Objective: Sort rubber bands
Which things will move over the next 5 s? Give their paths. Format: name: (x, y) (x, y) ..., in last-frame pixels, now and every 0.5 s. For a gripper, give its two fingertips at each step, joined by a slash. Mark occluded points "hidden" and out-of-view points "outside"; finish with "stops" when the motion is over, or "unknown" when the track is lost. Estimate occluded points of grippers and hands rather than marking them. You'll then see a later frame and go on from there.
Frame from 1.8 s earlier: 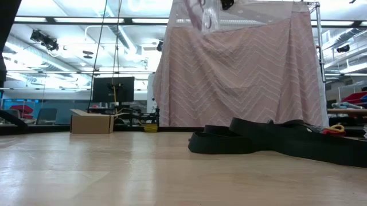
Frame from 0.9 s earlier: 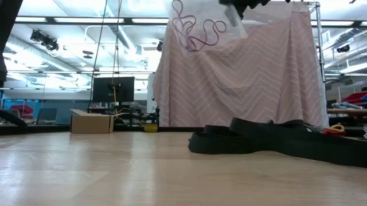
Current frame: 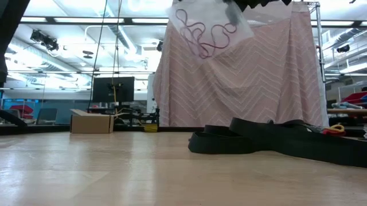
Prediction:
clear bag with red rubber bands: (209, 25) (205, 24) (208, 23) (212, 25) (208, 20) (197, 10) (193, 25) (229, 79) (270, 113) hidden hidden
robot's left gripper: outside outside outside outside outside outside outside outside outside outside (45, 52)/(34, 38)
robot's right gripper: outside outside outside outside outside outside (224, 18)/(224, 18) (243, 80)/(243, 80) (290, 103)/(292, 104) (268, 82)/(276, 92) (230, 44)/(229, 54)

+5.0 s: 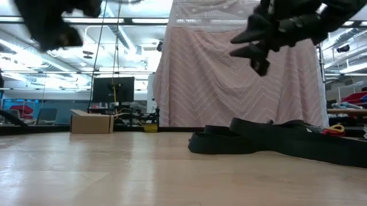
empty clear zip bag: hidden hidden hidden (2, 146) (2, 146) (2, 146) (3, 142) (24, 117) (108, 69) (174, 42) (189, 38)
robot's left gripper: (45, 52)/(34, 38) outside outside (38, 93)/(38, 93) (29, 105)/(23, 102) (22, 137)/outside outside (29, 102)/(27, 101) (140, 19)/(140, 18) outside (197, 3)/(197, 3)
robot's right gripper: (230, 44)/(229, 54) (203, 31)/(201, 41) (201, 36)/(200, 46) (201, 31)/(200, 42) (205, 36)/(203, 46) (205, 40)/(204, 50) (205, 43)/(204, 53) (205, 32)/(203, 42) outside/(194, 3) outside/(198, 2) outside/(200, 4)

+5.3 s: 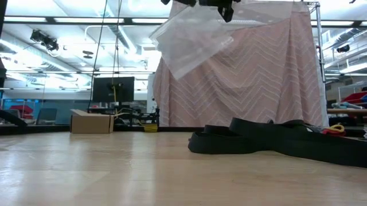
empty clear zip bag: (190, 39) (192, 38) (193, 37) (202, 39) (209, 38) (210, 35) (214, 29) (194, 67) (153, 130) (149, 132) (150, 132)
robot's left gripper: (194, 5)/(194, 5) (195, 4)/(195, 3) (197, 1)/(197, 0) outside outside outside outside (196, 1)/(196, 1) (190, 8)/(190, 8) (182, 81)/(182, 81) (169, 131)/(168, 133)
robot's right gripper: (200, 3)/(200, 3) outside/(200, 2) (201, 5)/(201, 5) (201, 5)/(201, 5) (201, 4)/(201, 4) outside outside outside (206, 4)/(206, 4) (207, 32)/(207, 35) (211, 52)/(211, 63)

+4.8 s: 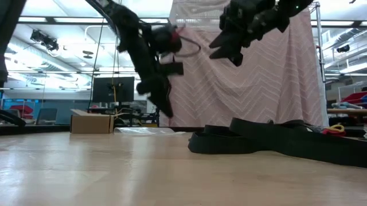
empty clear zip bag: (149, 132) (151, 133) (153, 134) (154, 135) (153, 135) (153, 135) (146, 127) (178, 72) (199, 30) (210, 9) (215, 10)
robot's left gripper: (172, 117)/(171, 119) (161, 135)/(162, 137) (169, 118)/(169, 118) (168, 92)/(167, 91) (184, 121)/(183, 119) (184, 144)/(184, 145) (176, 140)/(176, 140) (202, 48)/(203, 47) outside outside outside
robot's right gripper: (210, 49)/(210, 58) (212, 56)/(214, 66) (214, 53)/(214, 62) (213, 47)/(213, 56) (221, 64)/(221, 73) (223, 66)/(224, 76) (223, 65)/(223, 73) (221, 15)/(220, 24) outside outside outside

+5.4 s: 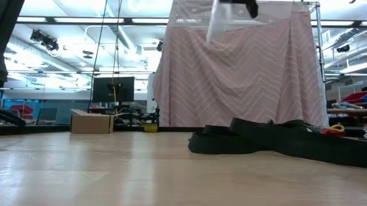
empty clear zip bag: (220, 11) (243, 21) (231, 33) (233, 28) (236, 23) (237, 23) (237, 26) (228, 28) (205, 28) (187, 22) (176, 14)
robot's left gripper: outside outside outside outside (211, 1)/(211, 1) (201, 12)/(201, 12) (201, 13)/(201, 13) (204, 10)/(204, 10) (199, 10)/(199, 10) outside outside
robot's right gripper: outside (242, 4)/(242, 4) (231, 21)/(231, 21) (226, 17)/(226, 17) (223, 15)/(223, 15) outside/(212, 3) outside/(208, 5) (207, 1)/(206, 7) (206, 4)/(206, 5) (207, 5)/(207, 6) (208, 11)/(208, 12)

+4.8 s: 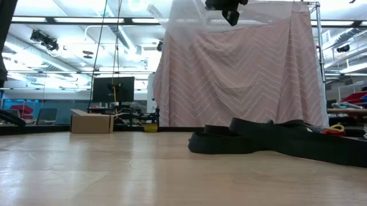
empty clear zip bag: (180, 14) (172, 11) (171, 12) (173, 18) (173, 18) (175, 20) (183, 24) (183, 38) (191, 35) (175, 59) (172, 72)
robot's left gripper: outside outside outside outside outside (173, 2)/(173, 1) (186, 13)/(186, 12) (183, 36)/(183, 36) (195, 35)/(195, 35) (178, 45)/(178, 44) (174, 52)/(172, 44)
robot's right gripper: (208, 8)/(208, 9) (204, 5)/(204, 5) (208, 12)/(208, 12) (209, 15)/(209, 15) (209, 14)/(209, 14) (207, 13)/(207, 13) (199, 19)/(199, 19) (192, 23)/(192, 23) (188, 32)/(188, 32) (201, 48)/(201, 48) (213, 70)/(213, 70)

